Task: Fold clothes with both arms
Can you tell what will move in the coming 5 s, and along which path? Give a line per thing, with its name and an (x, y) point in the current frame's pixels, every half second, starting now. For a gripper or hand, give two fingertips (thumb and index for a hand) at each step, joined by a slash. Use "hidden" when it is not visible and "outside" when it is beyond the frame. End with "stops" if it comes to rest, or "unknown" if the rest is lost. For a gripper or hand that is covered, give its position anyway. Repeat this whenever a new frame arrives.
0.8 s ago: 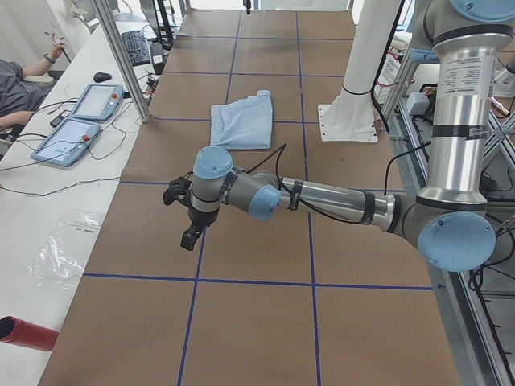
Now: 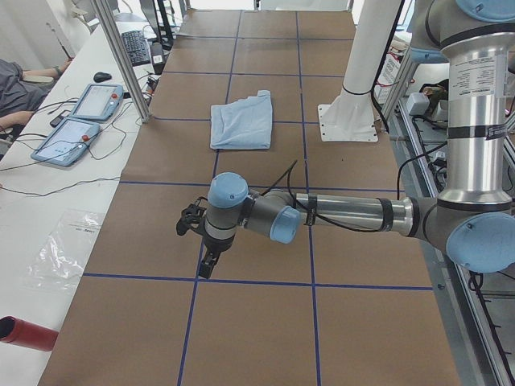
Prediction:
green-handled reacher stick: (62, 45) (53, 51) (44, 57) hidden hidden hidden hidden (62, 53) (58, 47) (52, 35) (46, 24)
human hand: (68, 58)/(72, 59) (64, 65)/(68, 64) (59, 72)/(64, 70) (56, 75)/(62, 73) (56, 75)/(62, 73) (57, 73)/(63, 72) (60, 65)/(66, 66) (63, 56)/(69, 60) (61, 50)/(67, 53) (54, 45)/(59, 45) (48, 40)/(51, 37)
robot's left gripper: (209, 276)/(222, 251) (226, 284)/(235, 257) (230, 285)/(239, 257) (229, 284)/(239, 257) (230, 284)/(239, 256) (231, 280)/(237, 252) stops

